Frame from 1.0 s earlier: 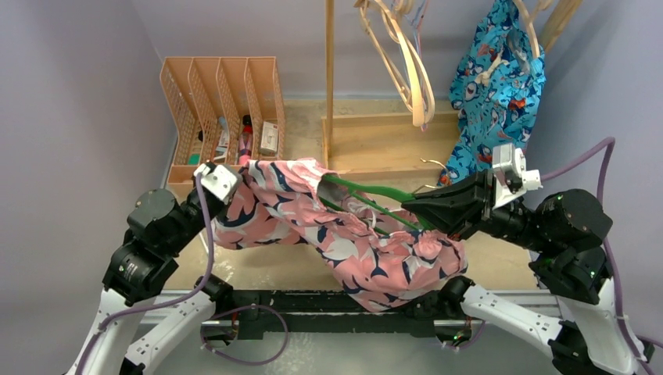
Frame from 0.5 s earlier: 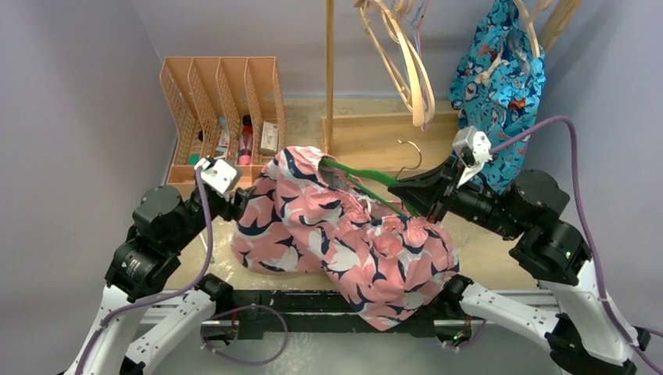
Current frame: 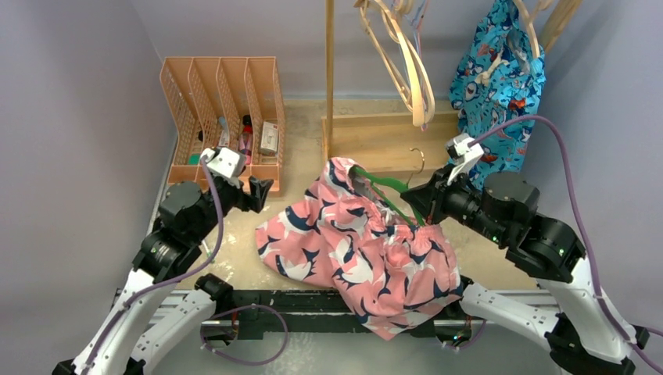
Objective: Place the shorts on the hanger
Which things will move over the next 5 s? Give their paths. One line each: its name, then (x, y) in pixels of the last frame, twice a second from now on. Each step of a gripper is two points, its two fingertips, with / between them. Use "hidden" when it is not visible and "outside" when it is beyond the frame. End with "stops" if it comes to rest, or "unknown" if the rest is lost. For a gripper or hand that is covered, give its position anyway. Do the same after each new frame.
pink patterned shorts: (360, 249) (367, 248) (379, 239) (400, 211) (417, 173) (418, 167) (422, 157) (430, 139) (439, 118) (435, 114) (426, 112)
green hanger: (394, 195) (407, 194) (423, 187) (441, 149) (449, 100) (444, 84) (442, 70) (451, 51) (461, 29) (456, 22) (454, 21)
robot's left gripper: (246, 165)/(272, 179) (248, 176)/(275, 185) (242, 177)/(270, 184) (243, 177)/(271, 184) (243, 177)/(272, 184) (248, 180)/(275, 188) stops
robot's right gripper: (402, 191)/(402, 190) (406, 187)/(406, 187) (429, 180)/(429, 180) (451, 142)/(451, 142) (457, 102)/(457, 102) (458, 84)/(458, 84) (451, 68)/(451, 68) (459, 53)/(459, 53) (477, 27)/(477, 27) (463, 20)/(464, 20) (464, 21)/(464, 21)

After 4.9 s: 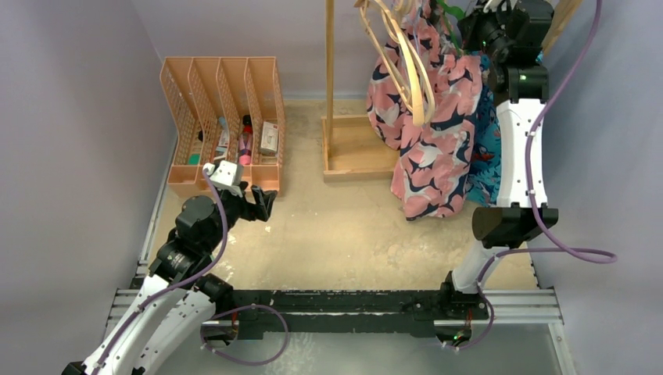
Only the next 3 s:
robot's left gripper: (248, 182)/(275, 190) (247, 182)/(275, 190) (246, 181)/(274, 189) (231, 168)/(262, 172) (206, 148)/(239, 145) (210, 173)/(242, 169) (215, 175)/(246, 171)
robot's right gripper: (463, 20)/(463, 20) (459, 34)/(471, 34) (483, 45)/(491, 45) (467, 78)/(491, 81) (440, 132)/(473, 130) (421, 167)/(447, 162) (418, 171)/(444, 164)

